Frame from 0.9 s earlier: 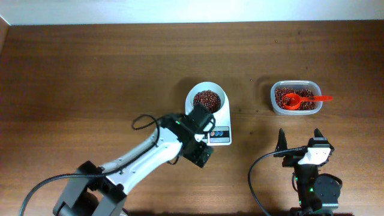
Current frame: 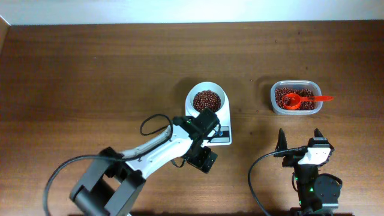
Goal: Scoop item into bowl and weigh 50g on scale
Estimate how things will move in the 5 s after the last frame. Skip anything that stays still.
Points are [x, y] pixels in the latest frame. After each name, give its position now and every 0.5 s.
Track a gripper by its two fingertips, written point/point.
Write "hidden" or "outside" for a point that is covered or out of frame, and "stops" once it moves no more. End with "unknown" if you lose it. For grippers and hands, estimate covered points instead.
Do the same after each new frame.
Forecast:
robot's left gripper: [183, 154]/[207, 167] [181, 150]/[206, 158] [181, 150]/[207, 158] [182, 147]/[207, 155] [184, 132]/[210, 140] [185, 128]/[211, 137] [171, 114]/[200, 117] [135, 121]/[163, 116] [123, 141]/[149, 135] [100, 135]/[132, 131] [102, 133]/[134, 131]

